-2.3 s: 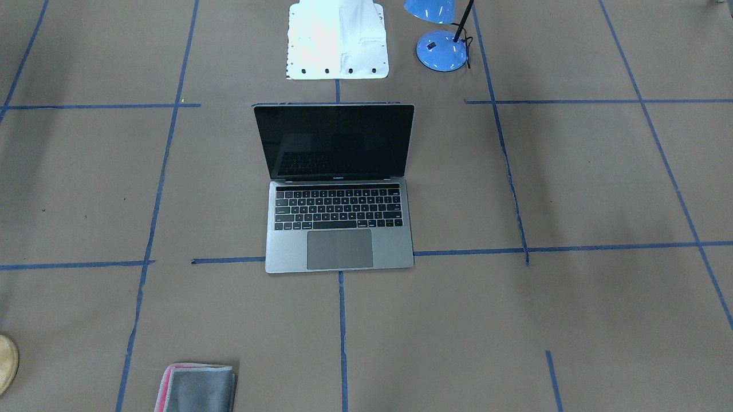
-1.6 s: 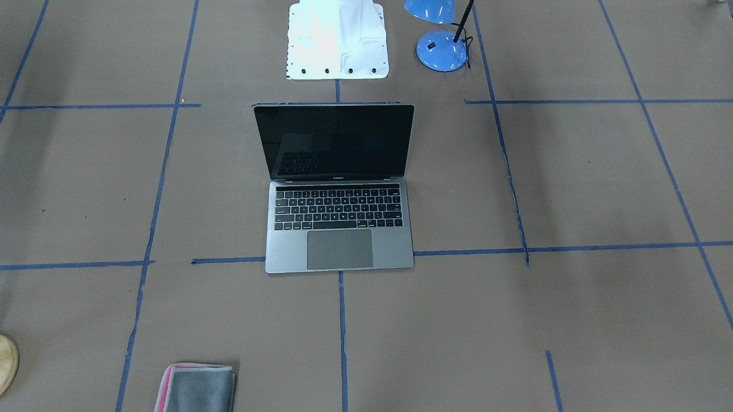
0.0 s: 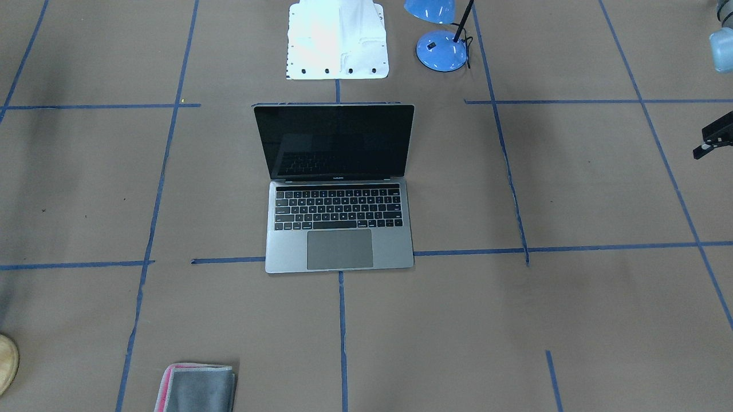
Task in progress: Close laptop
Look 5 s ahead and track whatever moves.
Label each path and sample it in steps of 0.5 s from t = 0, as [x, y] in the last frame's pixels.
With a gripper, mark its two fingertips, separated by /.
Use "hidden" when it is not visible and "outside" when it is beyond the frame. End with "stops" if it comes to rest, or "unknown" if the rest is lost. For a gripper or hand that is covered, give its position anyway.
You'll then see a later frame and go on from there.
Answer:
robot's left gripper: outside/[697, 156] [670, 167]/[635, 155] [610, 153]/[582, 140] [557, 139]/[530, 125] [506, 121]/[480, 107] [454, 110]/[437, 100] [423, 102]/[423, 102] [407, 100]/[406, 100] [399, 100]/[399, 100] [393, 95]/[392, 95] [392, 98]/[392, 98]
robot's right gripper: outside [45, 138]/[7, 153] [88, 126]/[57, 143] [148, 105]/[120, 123] [203, 90]/[176, 108] [225, 86]/[206, 99] [237, 97]/[236, 97] [257, 100]/[257, 100] [268, 100]/[268, 100] stops

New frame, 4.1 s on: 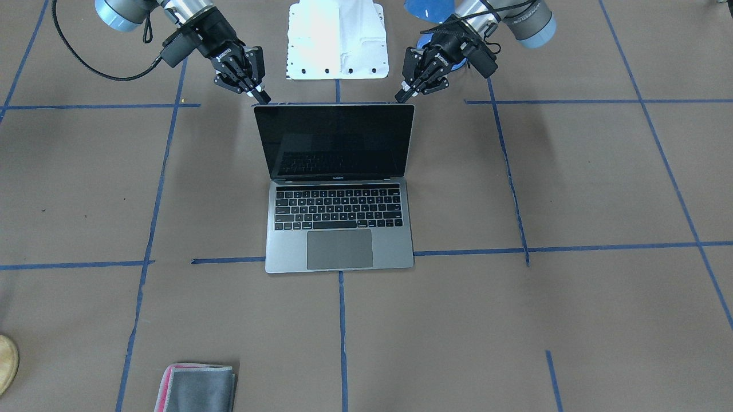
grey laptop: [337, 188] [337, 188] [337, 188] [337, 189] [337, 197] [338, 207] [338, 216] [339, 224] stops
robot's left gripper: [398, 100]/[398, 100] [391, 94]/[391, 94] [393, 100]/[393, 100] [400, 110]/[399, 110] [404, 121]/[404, 121] [402, 134]/[402, 134] [403, 169]/[402, 169] [408, 204]/[408, 204] [410, 240]/[409, 240] [426, 235]/[416, 237] [491, 195]/[453, 199]
robot's right gripper: [268, 101]/[268, 101] [268, 104]/[268, 104] [268, 107]/[268, 107] [282, 110]/[282, 110] [272, 123]/[272, 123] [279, 144]/[279, 144] [279, 169]/[279, 169] [289, 214]/[289, 214] [290, 247]/[290, 247] [291, 240]/[283, 239] [253, 204]/[214, 204]

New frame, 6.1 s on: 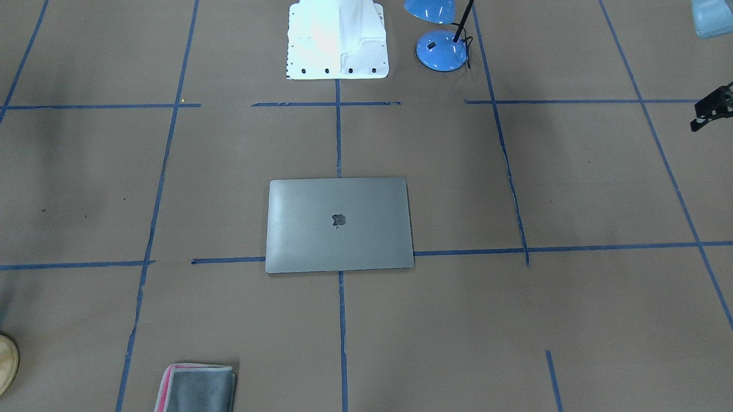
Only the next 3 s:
robot's left gripper: outside/[692, 129] outside/[712, 109] outside/[724, 101] outside stops

